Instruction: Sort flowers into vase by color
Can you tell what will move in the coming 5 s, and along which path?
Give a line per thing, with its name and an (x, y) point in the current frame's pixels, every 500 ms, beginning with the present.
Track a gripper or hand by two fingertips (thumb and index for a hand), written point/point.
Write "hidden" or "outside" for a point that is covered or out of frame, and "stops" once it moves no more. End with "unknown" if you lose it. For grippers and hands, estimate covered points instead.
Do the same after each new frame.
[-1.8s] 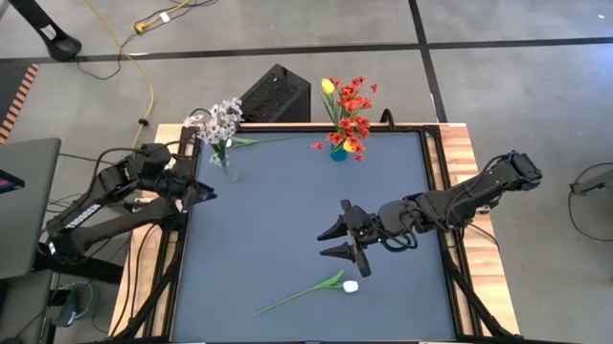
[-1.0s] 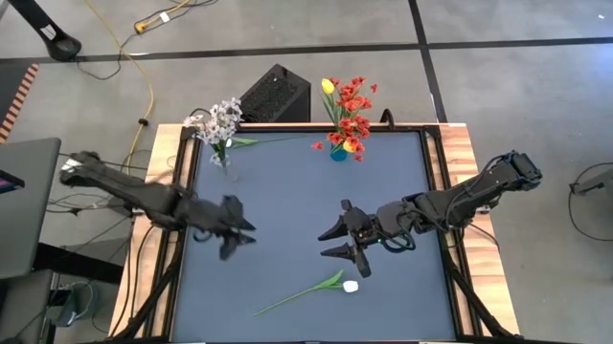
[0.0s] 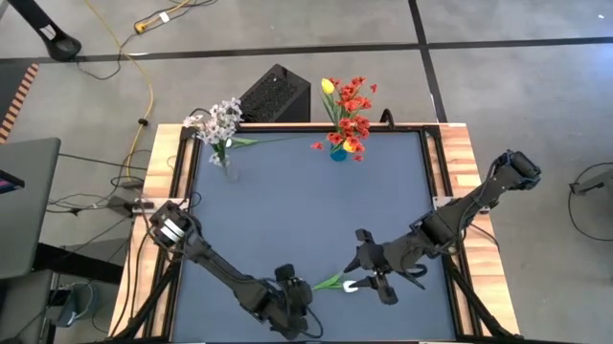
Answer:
white tulip with green stem: (316, 290) (316, 288) (311, 258) (293, 209) (269, 206) (283, 215) (294, 218) (290, 221) (284, 225) (285, 220) (286, 215)
robot's left gripper: (308, 288)/(311, 300) (302, 291)/(303, 295) (301, 264)/(301, 264) (288, 209)/(288, 209) (261, 216)/(261, 216) (280, 229)/(280, 229) (291, 231)/(291, 231) (292, 231)/(291, 232) (294, 239)/(290, 247) (294, 232)/(291, 240) (294, 234)/(294, 235)
robot's right gripper: (349, 286)/(345, 272) (359, 295)/(354, 280) (360, 289)/(355, 274) (335, 274)/(331, 260) (287, 261)/(285, 247) (280, 258)/(277, 245) (278, 258)/(276, 245) (277, 248)/(277, 247) (280, 252)/(280, 252) (285, 241)/(285, 241) (284, 238)/(284, 238)

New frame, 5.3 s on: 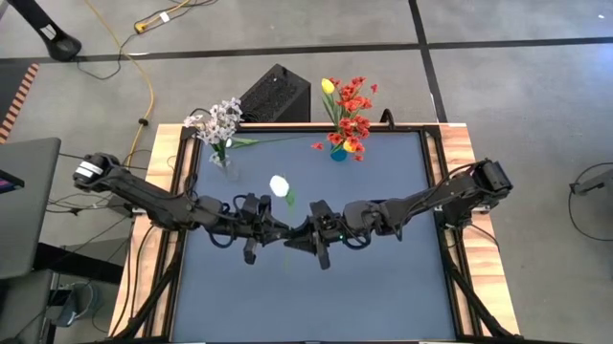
white tulip with green stem: (286, 212) (216, 149) (184, 124) (178, 130) (175, 133) (176, 129) (185, 118) (184, 120) (195, 129) (199, 132) (206, 136)
robot's left gripper: (294, 232)/(294, 232) (241, 165)/(241, 165) (203, 140)/(203, 140) (186, 136)/(186, 136) (192, 144)/(192, 144) (194, 142)/(194, 142) (199, 130)/(199, 130) (200, 131)/(200, 131) (207, 134)/(207, 134) (207, 134)/(207, 134) (211, 137)/(211, 137)
robot's right gripper: (285, 243)/(284, 237) (286, 250)/(285, 237) (285, 249)/(285, 238) (286, 249)/(285, 238) (288, 255)/(287, 244) (286, 246)/(285, 235) (285, 242)/(285, 231) (286, 245)/(285, 235) stops

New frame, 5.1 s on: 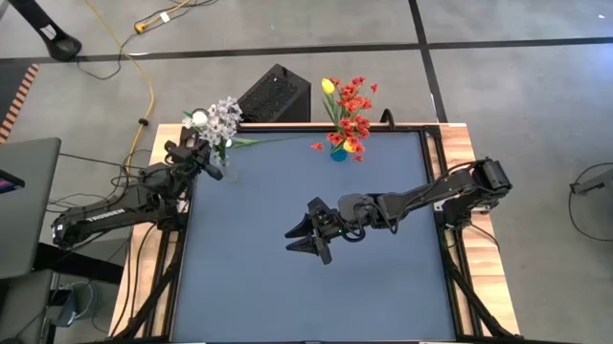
white tulip with green stem: (208, 137) (215, 142) (214, 143) (218, 152) (230, 161) (214, 149) stops
hand on the right: outside outside outside outside outside outside outside outside (362, 274)/(377, 263) (355, 267)/(369, 255) (345, 274)/(366, 264)
robot's left gripper: (213, 139)/(213, 139) (218, 149)/(218, 149) (221, 154)/(221, 154) (219, 152)/(226, 156) (223, 174)/(227, 179) (216, 175)/(220, 180) (223, 193)/(222, 199) (202, 163)/(202, 171) (196, 137)/(200, 142) (194, 136)/(199, 140) (171, 128)/(177, 132)
robot's right gripper: (286, 247)/(286, 236) (286, 247)/(286, 236) (286, 247)/(286, 237) (286, 247)/(286, 236) (288, 254)/(287, 242) (285, 243)/(285, 232) (281, 240)/(280, 229) (280, 140)/(284, 131) (325, 41)/(330, 40) (326, 44)/(330, 46) (328, 11)/(330, 11)

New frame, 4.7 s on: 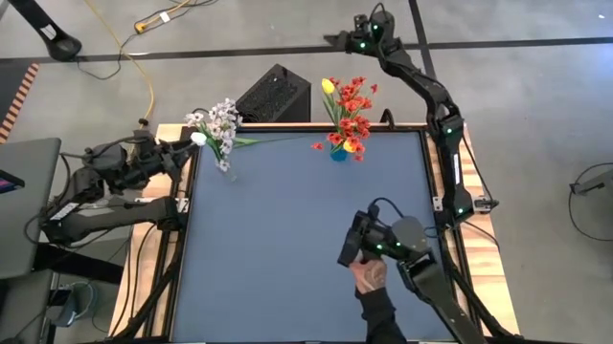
hand on the right: (351, 262)/(364, 250) (341, 282)/(368, 273) outside outside outside outside outside outside outside outside outside
robot's left gripper: (194, 141)/(198, 145) (171, 121)/(179, 125) (189, 79)/(198, 86) (188, 51)/(197, 54) (191, 59)/(199, 62) (191, 63)/(199, 67) (191, 63)/(199, 66) (197, 64)/(204, 68) (205, 67)/(212, 72) (214, 77)/(221, 82) (213, 77)/(220, 81)
robot's right gripper: (324, 38)/(328, 40) (325, 7)/(327, 5) (284, 72)/(284, 63) (271, 125)/(271, 116) (251, 145)/(254, 136) (262, 139)/(266, 132) (259, 124)/(263, 115) (266, 149)/(267, 139) (255, 202)/(258, 193) (264, 192)/(268, 184) (248, 163)/(252, 156)

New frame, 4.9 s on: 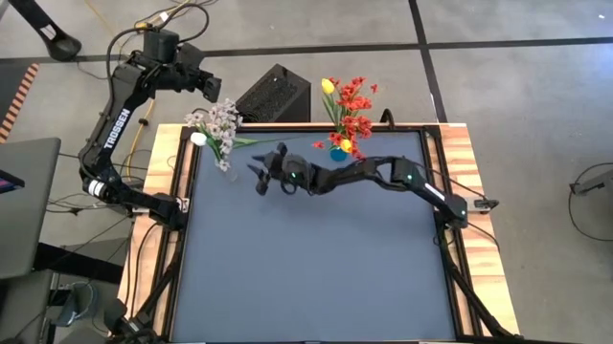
hand on the left: outside outside outside outside outside (183, 326)/(170, 313) (215, 317)/(199, 305) (228, 329)/(217, 316) (236, 335)/(228, 323) outside outside
robot's left gripper: (213, 77)/(221, 81) (211, 79)/(218, 83) (210, 79)/(218, 83) (210, 80)/(218, 84) (207, 81)/(215, 85) (222, 80)/(229, 83) (241, 103)/(248, 105) (251, 123)/(256, 127) (256, 134)/(260, 139) (259, 139)/(262, 145) (257, 143)/(257, 143)
robot's right gripper: (249, 167)/(254, 159) (243, 155)/(247, 147) (247, 139)/(251, 134) (248, 135)/(253, 130) (248, 149)/(252, 144) (261, 155)/(265, 149) (256, 170)/(259, 163) (253, 176)/(256, 170) (255, 185)/(257, 179) (260, 185)/(261, 178) (259, 181)/(260, 174)

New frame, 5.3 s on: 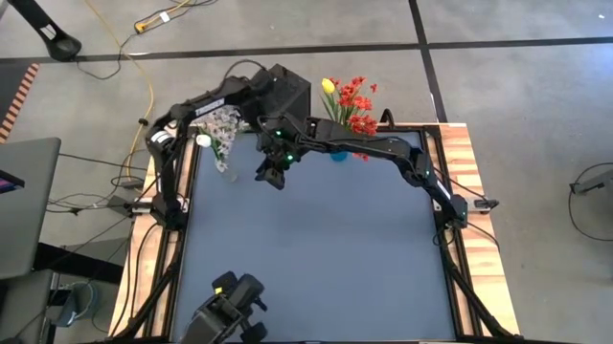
white tulip with green stem: (252, 126) (239, 88) (218, 61) (206, 76) (221, 109) (236, 130) (247, 136) (253, 141) (255, 90) (231, 82) (232, 82)
robot's left gripper: (259, 125)/(259, 125) (253, 87)/(253, 87) (224, 49)/(224, 49) (202, 64)/(202, 64) (221, 103)/(221, 103) (243, 120)/(243, 120) (251, 122)/(251, 122) (243, 107)/(243, 111) (227, 94)/(228, 104) (243, 99)/(243, 108) (241, 93)/(242, 102)
robot's right gripper: (257, 179)/(259, 172) (256, 180)/(258, 173) (260, 163)/(260, 155) (257, 117)/(255, 104) (249, 106)/(246, 101) (251, 104)/(247, 102) (251, 108)/(250, 107) (256, 134)/(256, 133) (254, 104)/(254, 103) (243, 109)/(243, 109) (243, 108)/(242, 108)

